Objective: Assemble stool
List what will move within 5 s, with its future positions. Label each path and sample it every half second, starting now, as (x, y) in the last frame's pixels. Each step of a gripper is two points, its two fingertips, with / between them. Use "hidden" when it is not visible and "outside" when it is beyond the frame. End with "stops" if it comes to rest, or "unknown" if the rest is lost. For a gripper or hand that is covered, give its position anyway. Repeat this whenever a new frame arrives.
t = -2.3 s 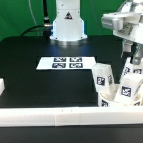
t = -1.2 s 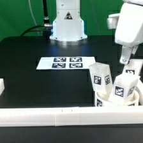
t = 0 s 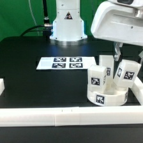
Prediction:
round white stool seat: (108, 94) (109, 93) (112, 94) (113, 94) (114, 94) (115, 93) (116, 93) stops
white tagged stool leg: (126, 75) (122, 75) (123, 76) (122, 76) (122, 76) (123, 77) (123, 76) stops
white tagged stool leg: (97, 80) (95, 77) (97, 77) (98, 76) (98, 76) (99, 76) (101, 76) stops
white tagged stool leg: (106, 71) (112, 71) (117, 72) (119, 72) (120, 72) (122, 72) (123, 71) (125, 71) stops
gripper: (122, 61)/(135, 63) (119, 61)/(133, 64) (122, 61)/(135, 65) (126, 62)/(133, 67) (129, 63)/(131, 68) (132, 64)/(131, 69) (135, 63)/(132, 70) (134, 46)/(134, 53) (129, 48)/outside (124, 49)/outside (125, 51)/outside

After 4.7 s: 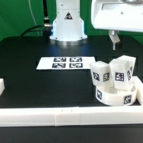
white tagged stool leg: (122, 76) (122, 76) (122, 76) (122, 76) (122, 76) (122, 76) (121, 77) (121, 77) (122, 78) (123, 79) (125, 79)
white tagged stool leg: (125, 71) (125, 71) (125, 71) (125, 71) (125, 71) (125, 71) (125, 72) (126, 72) (126, 72) (127, 72) (128, 73)
gripper: (121, 50)/outside (126, 51)/outside (123, 57)/outside (121, 60)/(139, 54) (117, 67)/(130, 61) (117, 70)/(131, 63) (120, 69)/(129, 65) (120, 69)/(130, 66) (117, 69)/(132, 69) (116, 68)/(132, 70) (118, 68)/(131, 71)

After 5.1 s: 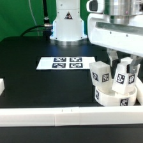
gripper: (118, 68)/(130, 72) (123, 70)/(126, 73) (124, 69)/(120, 74) (129, 61)/(122, 70) (126, 63)/(127, 71) (119, 64)/(139, 69) (120, 64)/outside (120, 65)/outside (119, 69)/outside (116, 74)/(134, 68) (117, 76)/(133, 70)

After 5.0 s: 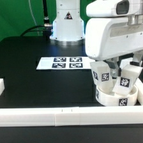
round white stool seat: (117, 94) (116, 94) (117, 95) (121, 99) (121, 100) (120, 100) stops
white tagged stool leg: (127, 81) (125, 82) (127, 82) (134, 81) (133, 81) (131, 82) stops
white tagged stool leg: (102, 76) (101, 75) (105, 77) (118, 87) (119, 89) (116, 89) stops
white tagged stool leg: (129, 73) (129, 73) (126, 73) (113, 75) (110, 76) (109, 76) stops
gripper: (117, 76)/(133, 70) (118, 74)/(129, 72) (119, 74)/(134, 73) (130, 72)/outside (133, 71)/outside (131, 71)/(136, 75) (131, 71)/(136, 76) (128, 57)/(141, 61) (123, 58)/outside (118, 62)/outside (115, 65)/outside

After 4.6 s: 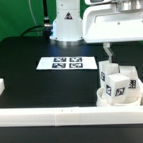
round white stool seat: (119, 100) (119, 100) (119, 100) (119, 100) (119, 100) (119, 100) (119, 100) (117, 100) (113, 98) (112, 96) (113, 95)
white tagged stool leg: (130, 82) (130, 82) (130, 82) (130, 82) (130, 82) (130, 82) (130, 82) (129, 83) (125, 83) (127, 82) (126, 81)
white tagged stool leg: (116, 89) (116, 89) (116, 89) (116, 89) (116, 89) (116, 89) (115, 89) (112, 88) (104, 85) (100, 82) (100, 80)
white tagged stool leg: (109, 76) (109, 76) (109, 76) (109, 76) (109, 76) (109, 76) (109, 76) (110, 76) (112, 74) (114, 73) (118, 73)
gripper: (117, 62)/outside (116, 65)/outside (115, 66)/(138, 62) (126, 67)/(138, 63) (132, 69)/(135, 63) (138, 75)/(132, 67) (135, 80)/(131, 72) (132, 77)/(131, 73) (127, 77)/(131, 74) (122, 75)/(134, 73) (121, 73)/(135, 74)

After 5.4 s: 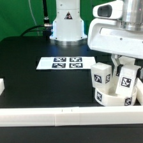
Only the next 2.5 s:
round white stool seat: (116, 94) (118, 95) (118, 95) (117, 94) (116, 93) (114, 94)
white tagged stool leg: (127, 82) (135, 81) (137, 82) (136, 82) (134, 81) (131, 80)
white tagged stool leg: (102, 78) (111, 81) (114, 84) (114, 78) (110, 78) (107, 81)
white tagged stool leg: (124, 72) (118, 72) (115, 73) (119, 71) (117, 71) (112, 71)
gripper: (122, 73)/(137, 76) (134, 72)/outside (136, 72)/outside (140, 74)/(140, 77) (141, 73)/(135, 75) (140, 62)/(131, 64)

